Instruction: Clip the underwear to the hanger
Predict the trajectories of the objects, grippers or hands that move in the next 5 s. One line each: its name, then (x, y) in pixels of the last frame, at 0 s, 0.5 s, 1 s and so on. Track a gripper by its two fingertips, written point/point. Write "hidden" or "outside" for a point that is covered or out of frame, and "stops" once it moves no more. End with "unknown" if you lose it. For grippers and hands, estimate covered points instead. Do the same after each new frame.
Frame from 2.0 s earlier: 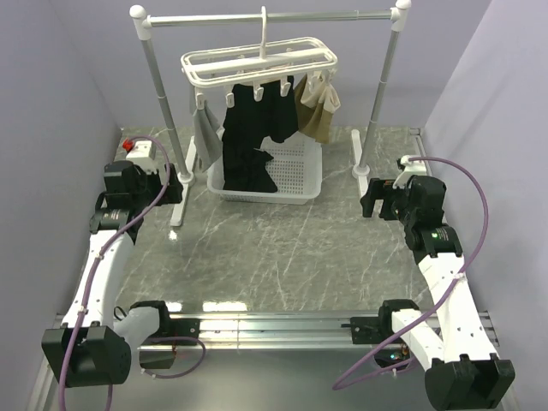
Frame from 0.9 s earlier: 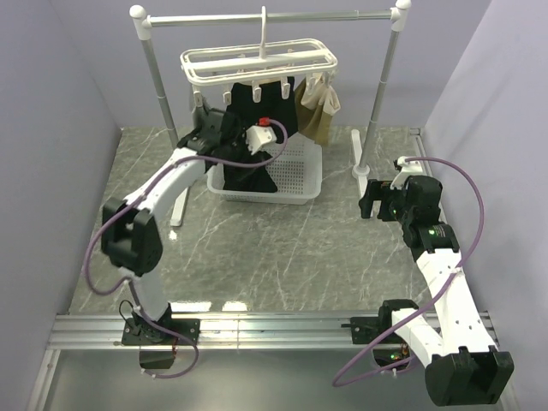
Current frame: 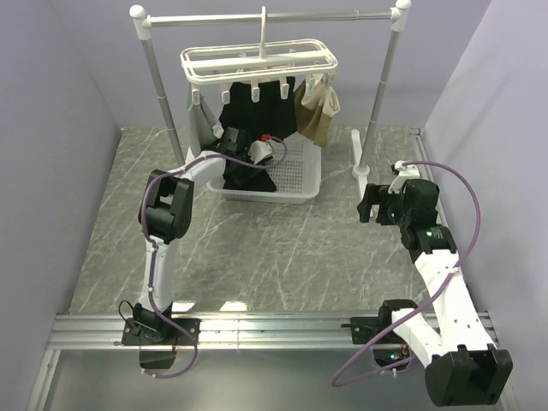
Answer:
black underwear: (247, 170) (244, 167) (251, 165) (264, 173) (263, 190) (265, 256) (279, 271) (282, 271) (282, 272) (285, 271) (296, 263)
robot's left gripper: (234, 163)/(244, 179) (240, 172)/(240, 172) (246, 137)/(246, 137) (256, 162)/(256, 162) (255, 162)/(255, 162) (270, 228)/(270, 228) (308, 249)/(307, 262) (246, 225)/(250, 245) (231, 235)/(236, 252) (232, 233)/(237, 251) (242, 237)/(242, 254)
robot's right gripper: (359, 206)/(387, 206) (358, 207)/(386, 206) (357, 207)/(385, 206) (356, 207)/(383, 206) (354, 207)/(382, 206) (349, 211)/(375, 207) (347, 220)/(369, 214) (318, 248)/(330, 232) (307, 286)/(312, 268) (318, 273)/(318, 273) (330, 238)/(330, 238)

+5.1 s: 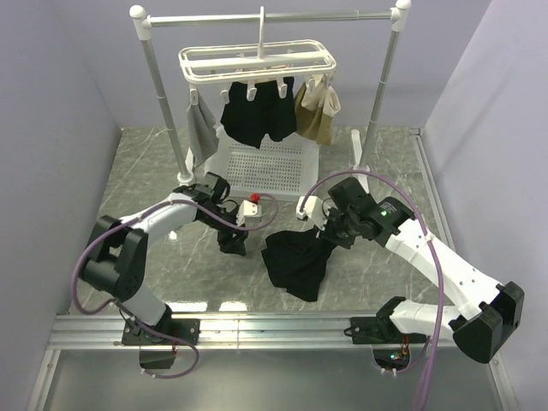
black underwear: (298, 261) (301, 263) (306, 265) (313, 265) (313, 265) (314, 263) (306, 246) (293, 232) (287, 245) (296, 273) (307, 282)
robot's left gripper: (246, 238)/(246, 254) (272, 228)/(270, 241) (271, 247)/(271, 247) (257, 221)/(257, 229) (279, 241)/(279, 252) (286, 255)/(286, 255) (265, 224)/(265, 224) (241, 200)/(241, 200) (248, 251)/(248, 251) (316, 294)/(316, 294) (295, 241)/(297, 261)
robot's right gripper: (331, 239)/(331, 239) (338, 243)/(338, 243) (344, 239)/(344, 239) (347, 237)/(347, 237) (347, 237)/(347, 237) (348, 236)/(348, 236) (351, 231)/(351, 231) (348, 196)/(348, 196) (334, 219)/(334, 219) (340, 223)/(349, 211) (353, 239)/(360, 227)

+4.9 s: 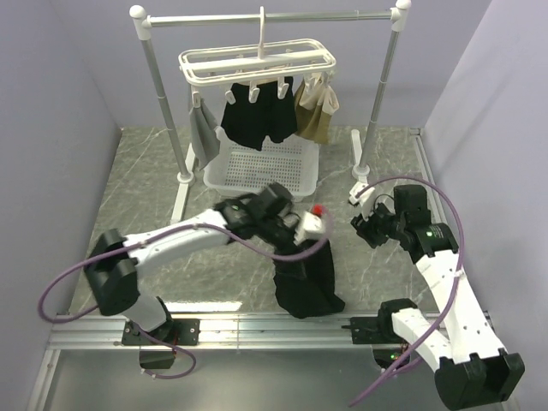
black underwear: (307, 282) (307, 282) (305, 280) (294, 276) (261, 265) (259, 262) (258, 261) (273, 238) (282, 225) (279, 264) (276, 260)
robot's left gripper: (308, 260)/(306, 277) (296, 256)/(294, 277) (305, 259)/(292, 277) (276, 257)/(276, 257) (231, 262)/(231, 262) (234, 256)/(234, 256) (233, 252)/(233, 252) (229, 232)/(229, 232) (227, 211)/(227, 211) (225, 245)/(225, 245) (227, 208)/(230, 231)
robot's right gripper: (357, 233)/(365, 221) (349, 252)/(355, 243) (349, 259)/(354, 252) (348, 255)/(354, 249) (335, 256)/(338, 243) (303, 264)/(308, 257) (291, 261)/(297, 257) (312, 223)/(312, 223) (343, 206)/(343, 206) (342, 241)/(342, 241) (331, 231)/(338, 220)

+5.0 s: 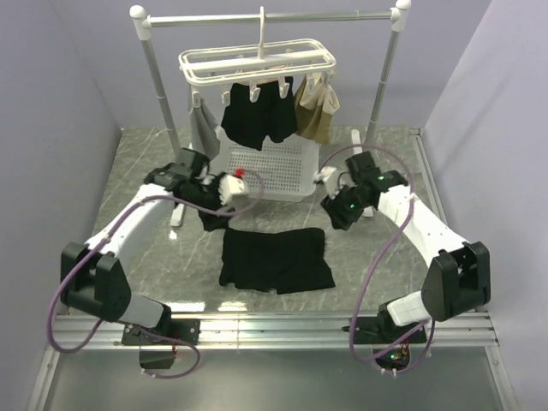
black underwear: (276, 259) (276, 259) (276, 258) (276, 257) (276, 257) (276, 257) (277, 257) (278, 233) (281, 201) (277, 224) (273, 253)
robot's left gripper: (224, 204)/(228, 227) (216, 226)/(229, 235) (211, 233)/(226, 233) (222, 228)/(230, 226) (220, 229)/(230, 227) (215, 233)/(225, 230) (223, 235)/(223, 235) (222, 219)/(222, 219) (210, 176)/(210, 176) (209, 205)/(209, 205) (219, 224)/(219, 224)
robot's right gripper: (333, 228)/(340, 218) (323, 238)/(333, 237) (317, 237)/(327, 240) (312, 234)/(322, 238) (307, 229)/(320, 234) (310, 226)/(318, 229) (315, 227)/(315, 227) (329, 211)/(329, 211) (348, 174)/(348, 174) (335, 213)/(335, 213) (323, 230)/(323, 230)

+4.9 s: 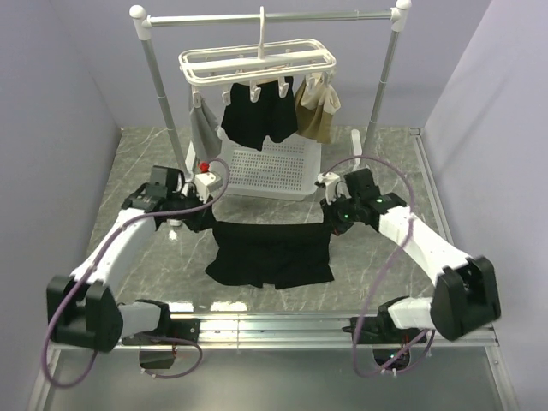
robot's left gripper: (217, 224)/(217, 224) (225, 214)/(228, 217) (208, 201)/(221, 218) (192, 168)/(216, 186) (188, 111)/(211, 123) (191, 91)/(216, 100) (189, 86)/(217, 97) (192, 88)/(218, 97) (198, 90)/(223, 101) (198, 88)/(223, 99) (191, 87)/(217, 96)
robot's right gripper: (323, 229)/(323, 229) (322, 225)/(324, 223) (330, 203)/(344, 194) (330, 186)/(352, 169) (298, 145)/(318, 128) (241, 122)/(257, 109) (219, 105)/(235, 91) (218, 96)/(227, 88) (215, 103)/(223, 95) (218, 101)/(218, 101) (212, 110)/(223, 98)

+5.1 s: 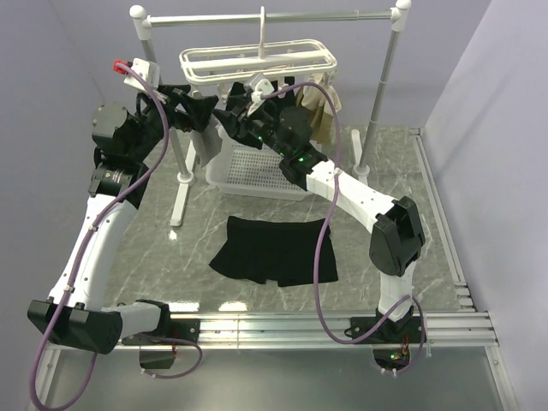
robot's left gripper: (190, 87)/(216, 96) (189, 87)/(215, 97) (201, 92)/(223, 102) (194, 106)/(214, 110) (204, 105)/(222, 111) (209, 98)/(226, 96) (208, 90)/(225, 87) (214, 87)/(227, 86) (223, 84)/(223, 84) stops
robot's right gripper: (212, 110)/(223, 98) (216, 99)/(219, 95) (213, 101)/(217, 98) (214, 106)/(217, 102) (214, 105)/(217, 101) (213, 106)/(217, 102) (212, 105)/(215, 102) (211, 103)/(215, 100) (211, 104)/(214, 101) (220, 131)/(230, 119) (235, 182)/(243, 168)

